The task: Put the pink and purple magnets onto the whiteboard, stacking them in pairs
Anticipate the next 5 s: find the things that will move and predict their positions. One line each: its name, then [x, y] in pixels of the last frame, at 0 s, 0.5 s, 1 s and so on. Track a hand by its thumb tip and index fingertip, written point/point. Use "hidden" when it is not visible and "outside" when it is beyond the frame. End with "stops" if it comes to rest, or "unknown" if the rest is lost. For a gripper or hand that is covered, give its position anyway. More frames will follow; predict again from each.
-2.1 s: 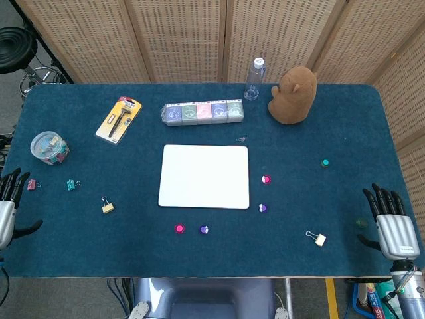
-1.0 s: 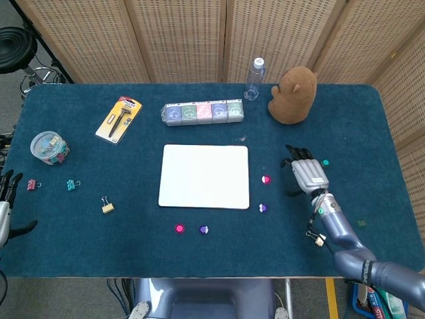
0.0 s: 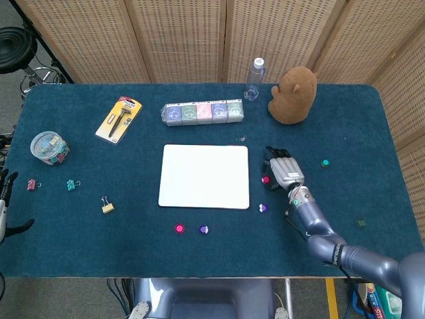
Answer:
pink round magnet: [266, 179] [266, 179] [265, 180] [252, 179] [231, 178] [226, 181] stops
right robot hand: [267, 185]/[264, 171] [266, 185]/[264, 174] [265, 185]/[263, 175] [252, 184]/[249, 174] [231, 186]/[227, 170] [240, 198]/[233, 175] [261, 211]/[254, 190] [265, 215]/[260, 200] [264, 214]/[261, 202] stops

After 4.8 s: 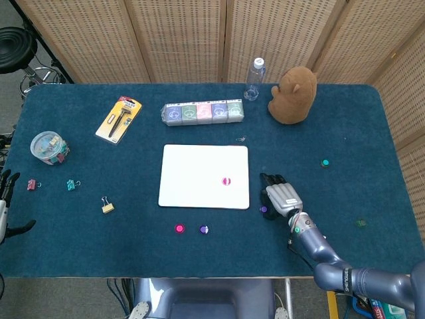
purple round magnet: [264, 209] [258, 202] [226, 181] stops
left robot hand: [35, 221]/[19, 173] [36, 221]/[21, 174] [36, 222]/[21, 174] [35, 222]/[19, 174] [34, 222]/[18, 174] [37, 222]/[23, 174] [60, 226]/[58, 178] [98, 232]/[113, 189] [128, 238]/[147, 207] [155, 237]/[169, 217] [170, 235]/[182, 221]
right robot hand: [264, 215]/[262, 204] [260, 207]/[258, 197] [228, 187]/[226, 176] [227, 187]/[225, 176] [228, 186]/[225, 176] [240, 184]/[235, 174] [293, 192]/[289, 177] [345, 223]/[347, 197] [356, 225]/[360, 200] stops

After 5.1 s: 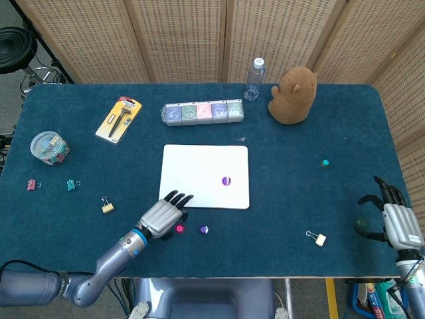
pink round magnet: [179, 229] [179, 229] [177, 229] [175, 225] [172, 204] [181, 179] [194, 176] [194, 180] hidden [194, 180] [194, 180]
left robot hand: [172, 234]/[184, 221] [177, 235]/[187, 223] [176, 235]/[183, 225] [173, 230]/[180, 221] [170, 210]/[177, 201] [179, 186]/[185, 177] [192, 183]/[199, 171] [191, 185]/[205, 165] [195, 208]/[210, 192] [190, 233]/[209, 216] [196, 233]/[210, 221]
right robot hand: [355, 226]/[358, 203] [355, 225]/[360, 202] [357, 222]/[363, 201] [357, 222]/[363, 201] [357, 223]/[363, 201] [358, 222]/[364, 201] [359, 221]/[366, 199] [359, 221]/[367, 199] [357, 221]/[364, 200] stops

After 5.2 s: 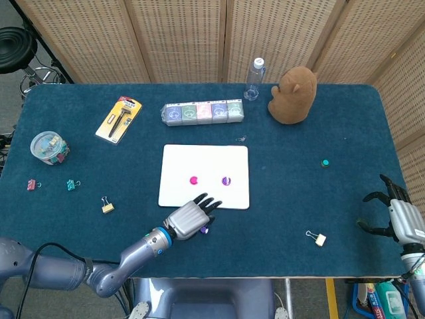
purple round magnet: [204, 230] [204, 230] [204, 230] [204, 230] [204, 230] [204, 230] [204, 229] [204, 226] [203, 222] [197, 197] [193, 183]
left robot hand: [199, 233]/[211, 223] [201, 233]/[211, 225] [202, 233]/[211, 225] [202, 233]/[211, 226] [202, 233]/[211, 226] [202, 233]/[211, 226] [202, 233]/[210, 226] [201, 230]/[209, 222] [200, 225]/[208, 217] [193, 201]/[201, 191] [188, 187]/[195, 178]

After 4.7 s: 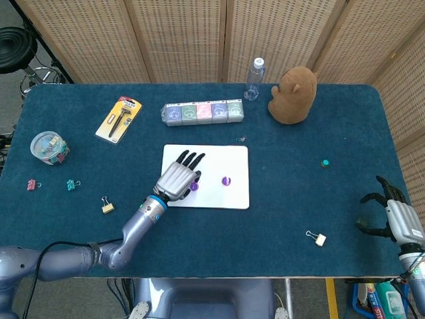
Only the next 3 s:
left robot hand: [189, 191]/[197, 181] [187, 185]/[194, 175] [189, 184]/[195, 175] [189, 185]/[197, 173] [189, 185]/[204, 160] [159, 184]/[174, 141] [73, 217]/[63, 169]
right robot hand: [357, 223]/[361, 202] [357, 223]/[361, 202] [357, 222]/[361, 202] [357, 222]/[362, 201] [357, 222]/[362, 201] [357, 225]/[361, 194] [357, 223]/[370, 175]

